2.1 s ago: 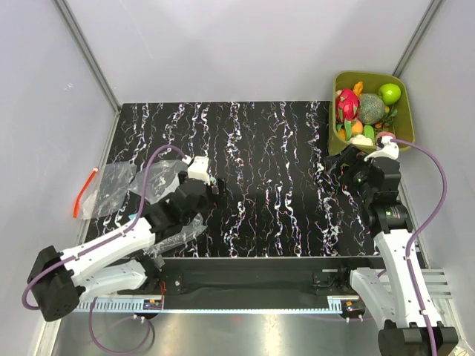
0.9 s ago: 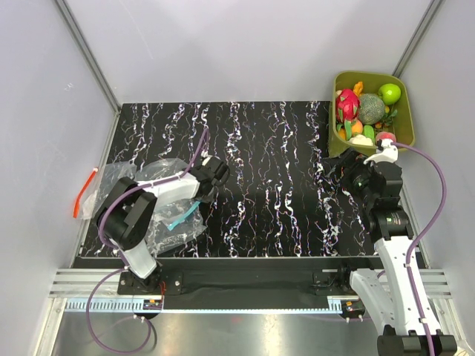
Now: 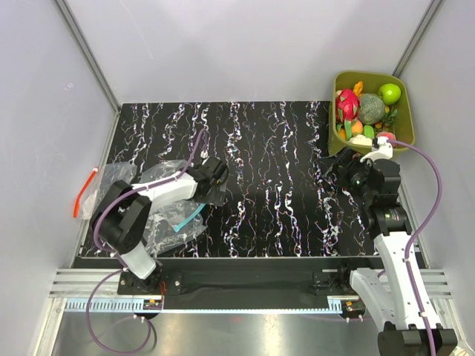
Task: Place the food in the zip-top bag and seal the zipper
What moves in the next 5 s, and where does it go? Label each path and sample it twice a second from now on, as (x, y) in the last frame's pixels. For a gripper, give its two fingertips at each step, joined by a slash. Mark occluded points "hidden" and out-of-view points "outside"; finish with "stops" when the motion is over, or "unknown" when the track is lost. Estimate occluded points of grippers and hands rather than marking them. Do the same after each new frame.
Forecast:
clear zip-top bag with blue zipper: (171, 192) (176, 191) (199, 186) (227, 180) (235, 179) (236, 177) (235, 176) (235, 176) (237, 176) (241, 174) (245, 171)
robot's left gripper: (193, 199)/(215, 202) (205, 198)/(205, 198) (226, 179)/(226, 179) (251, 174)/(251, 174) (257, 172)/(257, 172) (257, 171)/(257, 171) (255, 170)/(255, 170) (253, 170)/(253, 170) (255, 169)/(255, 169) (247, 161)/(247, 161) (240, 170)/(261, 178)
robot's right gripper: (319, 160)/(339, 167) (318, 160)/(337, 168) (298, 168)/(307, 172) (273, 177)/(278, 179) (261, 177)/(266, 178) (255, 176)/(261, 177) (253, 177)/(260, 177) (255, 175)/(262, 175) (254, 178)/(261, 178) (262, 173)/(262, 173) (260, 170)/(260, 170)

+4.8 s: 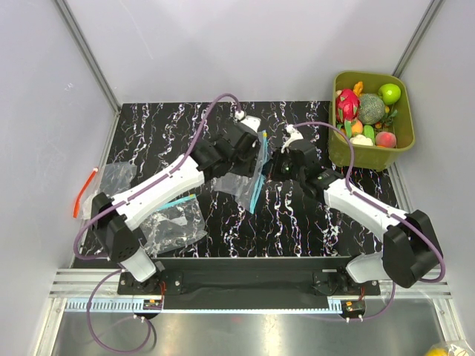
clear zip-top bag with blue zipper: (244, 171) (246, 170) (251, 167) (250, 162) (246, 158) (242, 155) (242, 155) (243, 155) (243, 156) (243, 156) (250, 151)
robot's left gripper: (240, 165)/(252, 168) (243, 171)/(263, 179) (245, 172)/(252, 175) (235, 157)/(235, 157) (219, 148)/(219, 148) (224, 150)/(224, 150) (229, 150)/(229, 150) (232, 152)/(232, 152) (233, 153)/(233, 153) (234, 154)/(234, 154) (238, 149)/(238, 149)
robot's right gripper: (260, 170)/(260, 170) (260, 170)/(260, 170) (260, 167)/(260, 167) (268, 172)/(268, 172) (265, 170)/(281, 172) (305, 133)/(326, 139) (339, 103)/(358, 115) (341, 98)/(359, 110) (342, 100)/(354, 109) (346, 106)/(361, 115) (346, 108)/(362, 118)

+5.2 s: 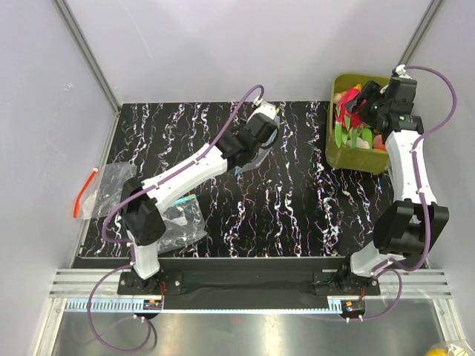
clear zip-top bag with blue zipper: (257, 147) (266, 150) (271, 161) (272, 164) (272, 167) (271, 174) (268, 182) (265, 185) (262, 182) (264, 179) (267, 170)
red dragon fruit with green leaves: (349, 112) (322, 133) (298, 164) (290, 180) (286, 179) (285, 178) (279, 182) (271, 188) (268, 185) (267, 184) (263, 178)
robot's left gripper: (245, 142)/(245, 142) (257, 148)/(257, 148) (268, 159)/(268, 159) (272, 160)/(272, 160) (275, 161)/(275, 161) (282, 170)/(282, 170) (283, 175)/(283, 175) (271, 169)/(271, 169) (267, 164)/(267, 164) (266, 164)/(266, 164) (258, 162)/(258, 162)
robot's right gripper: (347, 106)/(363, 116) (324, 127)/(336, 135) (301, 158)/(311, 164) (292, 174)/(302, 181) (288, 171)/(297, 180) (286, 168)/(295, 178) (286, 163)/(297, 173) (298, 165)/(307, 169) (291, 191)/(299, 194) (290, 195)/(290, 195) (288, 144)/(288, 144)

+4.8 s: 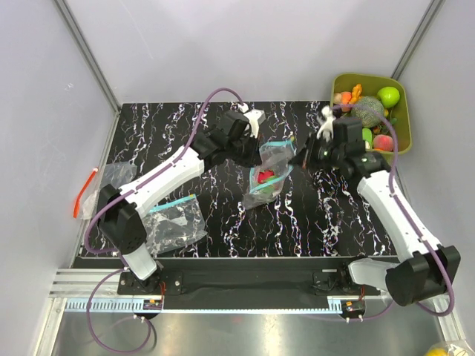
clear zip-top bag with blue zipper: (269, 173) (264, 165) (261, 161) (258, 159) (257, 158) (256, 158) (256, 158) (256, 158) (257, 158) (273, 154) (286, 150)
red dragon fruit with green leaves: (266, 181) (258, 173) (257, 169) (256, 168) (256, 168) (256, 168) (256, 168) (256, 168) (256, 168) (262, 165) (274, 163)
orange peach: hidden (351, 130) (351, 130) (351, 130) (351, 130) (352, 132) (360, 109) (360, 110) (353, 111) (341, 122) (338, 121)
white cauliflower: (358, 145) hidden hidden (358, 145) (358, 145) (358, 146) (355, 136) (359, 138) (354, 137) (348, 140) (347, 139)
robot's left gripper: (261, 162)/(261, 162) (245, 151)/(245, 151) (245, 151)/(245, 151) (243, 151)/(243, 151) (242, 151)/(242, 151) (242, 152)/(242, 152) (242, 152)/(242, 152) (242, 152)/(242, 152) (243, 152)/(243, 152) (272, 138)/(272, 138) (293, 129)/(293, 129)
robot's right gripper: (289, 163)/(289, 163) (292, 156)/(292, 156) (287, 150)/(299, 153) (337, 113)/(350, 119) (345, 117)/(366, 129) (346, 132)/(358, 138) (352, 105)/(366, 115) (352, 105)/(366, 116) (347, 105)/(360, 116) (332, 120)/(343, 130) (330, 119)/(340, 128)

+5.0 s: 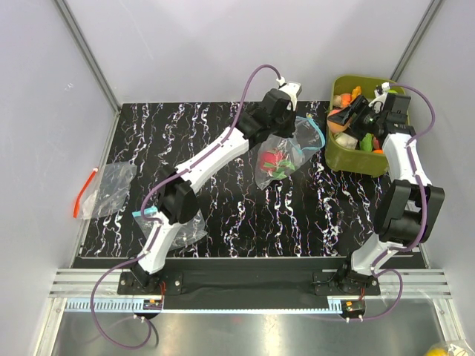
clear zip-top bag with blue zipper: (286, 150) (292, 148) (295, 150) (295, 150) (295, 149) (293, 149) (290, 147) (276, 149) (260, 153) (262, 156) (263, 158)
red dragon fruit with green leaves: (275, 162) (280, 159) (282, 159) (283, 159) (283, 158) (281, 158) (279, 159) (271, 161) (262, 163) stops
orange peach: (338, 121) (334, 122) (332, 124) (328, 126) (321, 129) (317, 133) (295, 140) (269, 137) (259, 139) (261, 141) (263, 142)
robot's left gripper: (293, 128)/(293, 128) (304, 122)/(304, 122) (311, 122)/(311, 122) (314, 123)/(314, 123) (313, 122)/(313, 122) (308, 122)/(308, 122) (300, 121)/(300, 121) (262, 126)/(262, 126) (256, 154)/(256, 154) (261, 160)/(261, 160) (263, 160)/(263, 160)
robot's right gripper: (330, 119)/(340, 128) (327, 121)/(336, 128) (324, 124)/(334, 130) (320, 126)/(331, 132) (317, 127)/(330, 134) (319, 126)/(330, 132) (304, 131)/(307, 131) (334, 113)/(344, 117) (357, 125)/(379, 137) (368, 139)/(388, 150) (370, 133)/(378, 138)

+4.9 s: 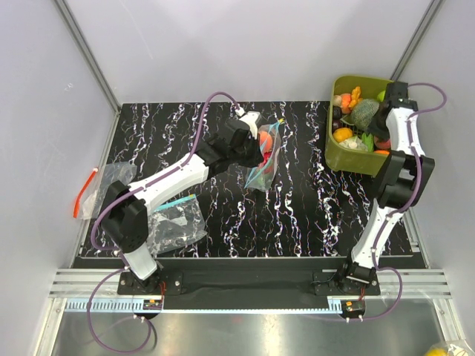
clear zip-top bag with blue zipper: (263, 158) (263, 158) (264, 160) (266, 161) (258, 170) (256, 172) (259, 169) stops
red dragon fruit with green leaves: (263, 164) (263, 164) (264, 164) (266, 165) (259, 175) stops
orange peach: (263, 142) (262, 142) (264, 142) (267, 144) (263, 155) stops
white cauliflower: (353, 145) (353, 145) (353, 145) (353, 145) (353, 145) (353, 145) (353, 145) (353, 145) (354, 145) (362, 142) (364, 143)
robot's left gripper: (263, 160)/(263, 160) (261, 160)/(261, 160) (262, 163)/(262, 163) (256, 163)/(256, 163) (247, 166)/(247, 166) (244, 169)/(244, 169) (252, 164)/(252, 164) stops
robot's right gripper: (370, 136)/(378, 141) (361, 111)/(380, 124) (365, 128)/(387, 143) (367, 124)/(388, 139) (362, 123)/(383, 138) (362, 125)/(382, 140) (367, 123)/(388, 137) (376, 125)/(397, 137) (375, 145)/(396, 153) (381, 137)/(396, 142) (379, 134)/(394, 139)

